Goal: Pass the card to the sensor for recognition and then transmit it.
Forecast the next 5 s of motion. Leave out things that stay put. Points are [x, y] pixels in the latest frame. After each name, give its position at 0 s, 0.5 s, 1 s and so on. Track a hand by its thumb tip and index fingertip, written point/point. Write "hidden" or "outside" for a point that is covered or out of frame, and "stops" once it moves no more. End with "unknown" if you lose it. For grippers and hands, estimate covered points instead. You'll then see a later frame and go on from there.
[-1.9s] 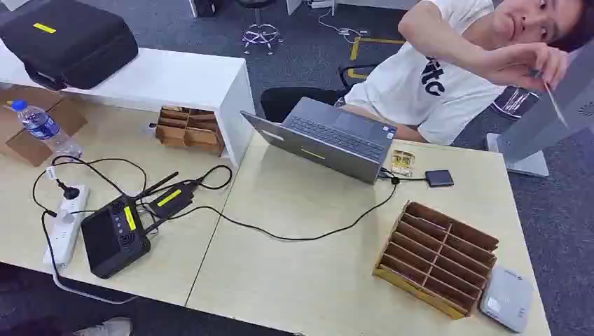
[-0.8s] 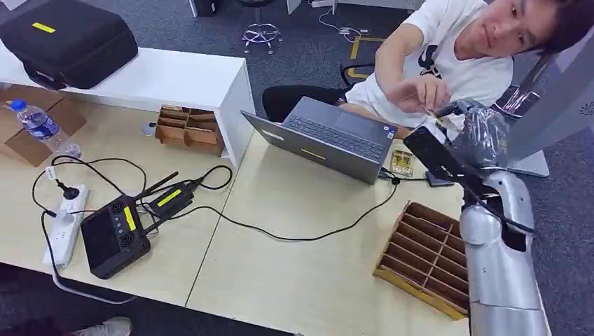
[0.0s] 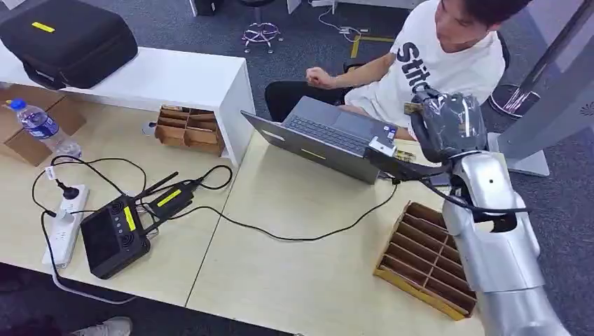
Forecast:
gold printed card: [418, 109] [428, 116] [538, 200] [582, 261] [515, 270] [476, 273] [488, 274] [502, 274] [501, 277] [499, 278] [499, 259]
gold printed card: [403, 162] [403, 162] [403, 162] [403, 162] [403, 162] [403, 162] [404, 162] [404, 161] [433, 173] [438, 234] [446, 241]
brown slotted card organizer: [436, 260] [436, 260] [436, 260] [436, 260] [431, 258] [414, 255] stops
human hand (left): [314, 71]/[307, 76] [316, 81]/[306, 91] [310, 87]/[302, 96] [314, 96]/[307, 103] [310, 86]/[303, 97] [388, 145]/[394, 155] [393, 151]/[396, 156] [391, 150]/[395, 156] [412, 164]/[421, 167] [415, 232]/[428, 240] [421, 228]/[435, 237]
robot hand (right): [415, 112]/[417, 97] [426, 120]/[427, 108] [538, 204]/[546, 195] [580, 266]/[589, 256] [515, 275]/[512, 266] [473, 278]/[475, 266] [485, 279]/[491, 266] [499, 278]/[506, 265] [498, 283]/[505, 270] [495, 283]/[502, 271] [494, 264]/[502, 252]

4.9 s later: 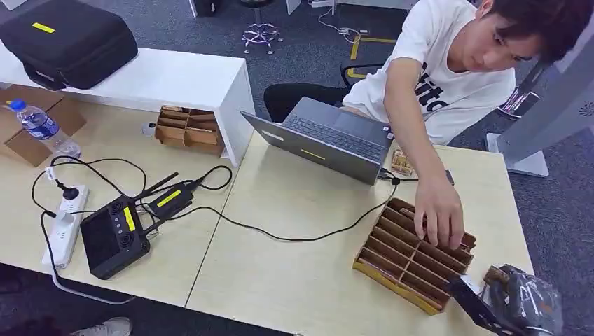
gold printed card: [499, 278] [497, 183] [494, 89] [480, 89] [450, 95] [409, 143] [402, 159] [402, 161] [403, 161] [403, 161] [409, 157]
human hand (left): [420, 238]/[434, 245] [421, 187]/[436, 202] [422, 137]/[437, 160] [448, 104]/[458, 120] [443, 89]/[451, 95] [398, 133]/[406, 138] [391, 155]/[394, 161] [391, 156]/[395, 162] [396, 150]/[403, 156] [411, 135]/[423, 139] [401, 146]/[406, 152]
robot hand (right): [495, 283]/[502, 271] [492, 189]/[502, 174] [489, 95]/[502, 77] [474, 104]/[482, 79] [454, 124]/[472, 66] [445, 137]/[471, 64] [453, 179]/[487, 113] [452, 212]/[481, 151] [445, 235]/[469, 179] [438, 237]/[461, 181] [442, 234]/[468, 178]

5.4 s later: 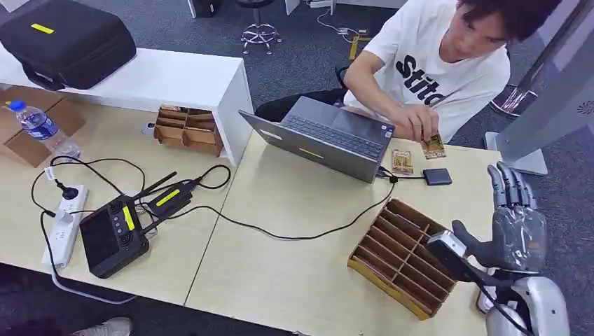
gold printed card: [432, 145] [444, 220] [449, 243] [449, 246] [449, 246] [449, 246] [449, 246] [449, 246] [449, 246] [450, 246] [452, 242]
human hand (left): [415, 137]/[420, 140] [426, 218]/[439, 224] [420, 205]/[431, 213] [404, 153]/[407, 160] [383, 112]/[378, 116] [374, 97]/[365, 100] [372, 99]/[362, 103] [371, 100]/[356, 109] stops
robot hand (right): [456, 223]/[491, 167] [441, 231]/[476, 172] [429, 234]/[460, 174] [423, 237]/[451, 176] [431, 242]/[462, 184] [435, 246]/[468, 190] [436, 250]/[468, 195] [435, 252]/[466, 197] [437, 254]/[463, 205] [444, 247]/[451, 221] [455, 236]/[451, 228]

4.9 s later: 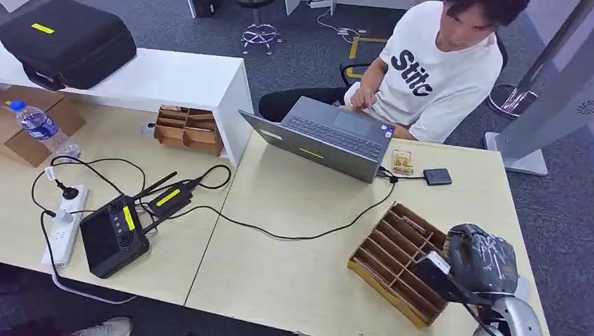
gold printed card: [451, 246] [455, 226] [459, 207] [423, 135] hidden hidden hidden [406, 151] [419, 154] [459, 183] [455, 258]
gold printed card: [402, 162] [402, 162] [402, 162] [402, 162] [402, 162] [402, 162] [402, 162] [403, 162] [415, 168] [452, 206] [445, 257]
human hand (left): [371, 101]/[355, 110] [374, 101]/[366, 110] [376, 100]/[376, 110] [398, 122]/[379, 152] [410, 136]/[406, 144] [408, 135]/[405, 145] [404, 136]/[402, 146] [393, 154]/[398, 163] [404, 157]/[411, 165] [432, 195]/[442, 202] [428, 252]/[439, 260]
robot hand (right): [454, 241]/[450, 233] [459, 217]/[454, 209] [465, 193]/[458, 185] [429, 128]/[428, 119] [415, 134]/[413, 125] [414, 135]/[413, 126] [423, 136]/[431, 118] [477, 146]/[529, 99] [522, 160]/[585, 125] outside outside

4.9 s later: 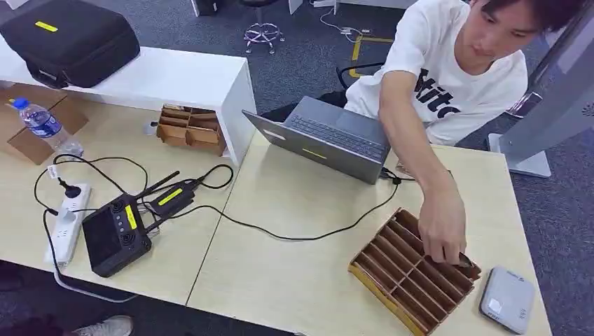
gold printed card: [445, 258] [444, 252] [416, 302] [408, 314] hidden hidden hidden hidden hidden hidden hidden
brown slotted card organizer: [413, 271] [413, 271] [413, 271] [413, 271] [413, 271] [413, 271] [414, 265] [415, 255] stops
human hand (left): [429, 253]/[439, 261] [426, 247]/[437, 258] [390, 287]/[399, 298] [395, 295]/[404, 309] [423, 252]/[433, 262] [420, 242]/[429, 250] [405, 198]/[414, 205] [381, 131]/[391, 138] [364, 116]/[373, 124] [347, 113]/[356, 124] [341, 111]/[351, 124]

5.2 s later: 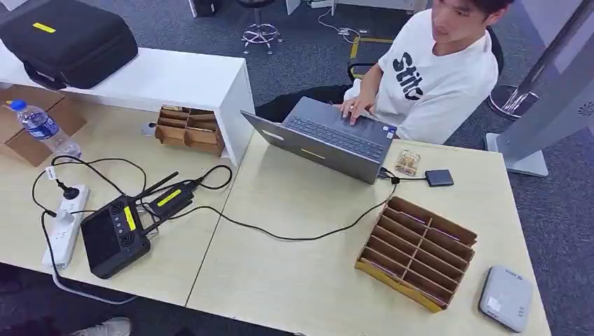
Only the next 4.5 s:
human hand (left): [342, 111]/[352, 124] [339, 111]/[345, 122] [338, 111]/[344, 122] [339, 81]/[331, 91] [342, 87]/[335, 98] [345, 93]/[338, 103] [345, 93]/[337, 103] [347, 93]/[340, 104] [350, 93]/[343, 104] [353, 94]/[346, 105]

